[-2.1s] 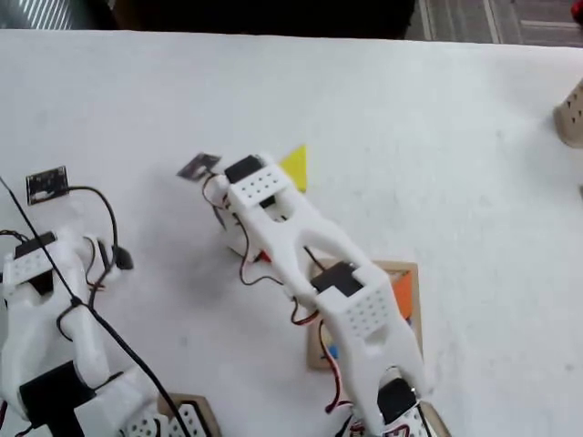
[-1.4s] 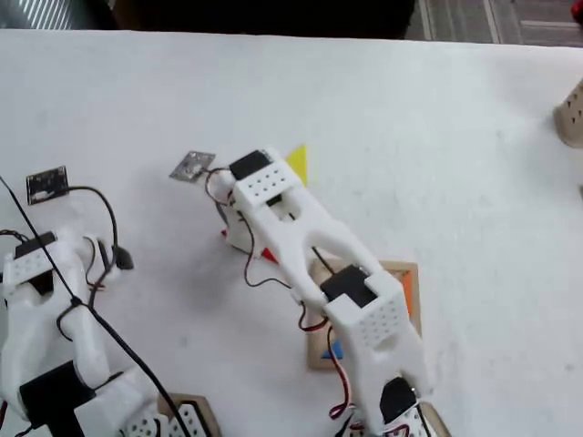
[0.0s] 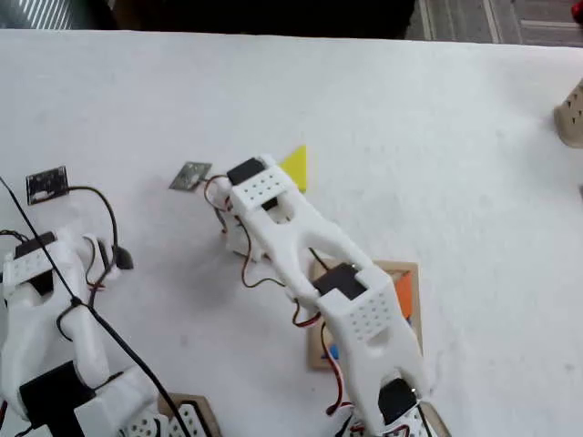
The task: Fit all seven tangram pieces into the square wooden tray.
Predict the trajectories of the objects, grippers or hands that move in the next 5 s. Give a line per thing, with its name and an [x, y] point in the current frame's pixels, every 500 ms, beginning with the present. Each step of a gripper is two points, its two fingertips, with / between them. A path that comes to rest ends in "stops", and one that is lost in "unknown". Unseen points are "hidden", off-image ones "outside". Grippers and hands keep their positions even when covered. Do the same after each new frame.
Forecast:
red triangle piece: [261, 237] [261, 237] [261, 238] [266, 237] [270, 240] [274, 242] stops
right gripper: [255, 259]/[271, 235] [254, 258]/[271, 234] [254, 256]/[272, 233] [260, 253]/[278, 231] [264, 252]/[283, 230] [270, 248]/[289, 228] [268, 248]/[288, 228] [264, 251]/[284, 231] [265, 263]/[285, 241] [265, 261]/[285, 239] [265, 256]/[285, 235]

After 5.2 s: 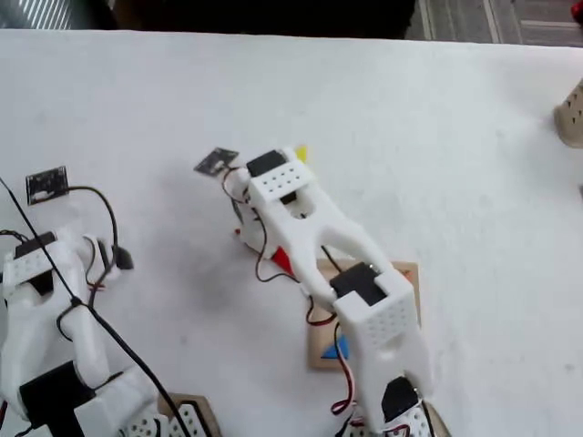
red triangle piece: [274, 245] [274, 243] [273, 239] [277, 236] [280, 233] [283, 232] [284, 233] [298, 246] [322, 255] [347, 299] [345, 305]
right gripper: [265, 256]/[285, 235] [263, 263]/[284, 242] [263, 251]/[284, 230] [266, 249]/[287, 229] [269, 247]/[289, 228] [272, 245]/[291, 227] [272, 244]/[290, 228] [287, 256]/[299, 245] [310, 262]/[322, 252] [332, 295]/[344, 286] [334, 295]/[348, 288]

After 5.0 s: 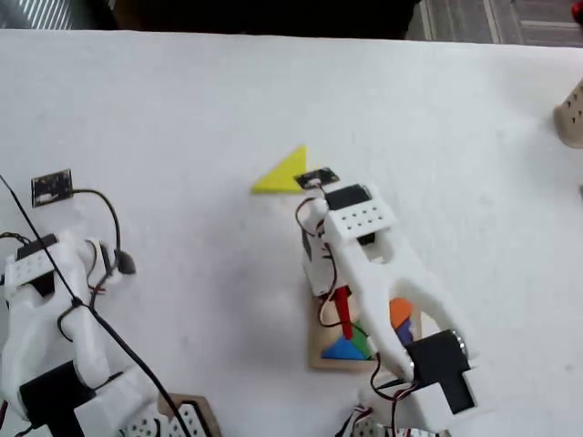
red triangle piece: [345, 305] [345, 311] [345, 313] [344, 315] [346, 314] [356, 304] [357, 300] [355, 301] [353, 304] [350, 306] [342, 308]
right gripper: [334, 295]/[348, 288] [336, 302]/[349, 295] [335, 306]/[349, 298] [334, 309]/[348, 301] [338, 310]/[351, 301] [359, 298]/[374, 290] [378, 294]/[393, 288] [378, 300]/[393, 293] [380, 311]/[394, 304] [381, 323]/[394, 315] [377, 324]/[390, 316]

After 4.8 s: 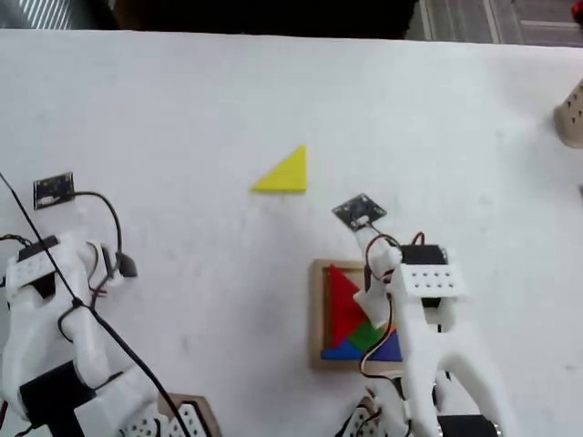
red triangle piece: [343, 307] [339, 310] [336, 311] [336, 311] [336, 311] [336, 311] [305, 301] [281, 295] stops
square wooden tray: [364, 315] [364, 315] [364, 315] [364, 315] [364, 315] [364, 315] [331, 314] [305, 314] stops
left gripper: [133, 275]/[93, 278] [133, 275]/[93, 278] [124, 276]/[94, 277] [110, 278]/[96, 276] [109, 278]/[97, 276] [109, 278]/[97, 276] [109, 278]/[97, 276] [111, 278]/[97, 276] [122, 277]/[97, 276] [189, 257]/[158, 247] [275, 224]/[244, 199]
right gripper: [375, 326]/[388, 318] [379, 321]/[392, 313] [381, 311]/[394, 304] [381, 303]/[390, 293] [369, 298]/[374, 286] [359, 287]/[363, 275] [340, 281]/[347, 270] [328, 280]/[337, 269] [352, 280]/[363, 269] [391, 297]/[404, 291] [402, 307]/[416, 303]

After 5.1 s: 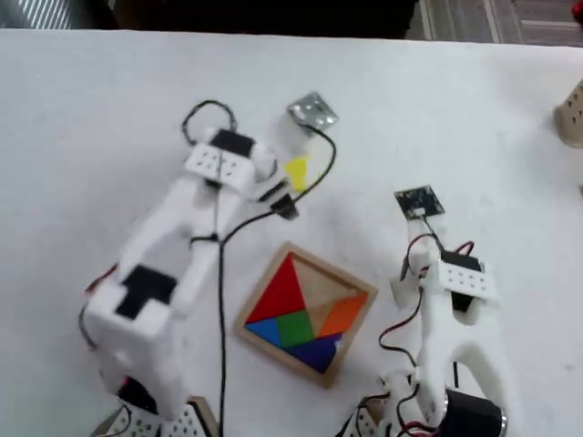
yellow triangle piece: [287, 176] [287, 176] [287, 176] [287, 176] [287, 176] [289, 175] [298, 173] [303, 174] hidden hidden hidden
left gripper: [292, 217]/[261, 189] [300, 207]/[276, 179] [322, 181]/[284, 164] [299, 168]/[268, 150] [292, 196]/[273, 174] [290, 189]/[277, 174] [301, 191]/[287, 175] [307, 197]/[295, 182] [307, 198]/[294, 185] [306, 197]/[292, 187] [305, 196]/[291, 188]

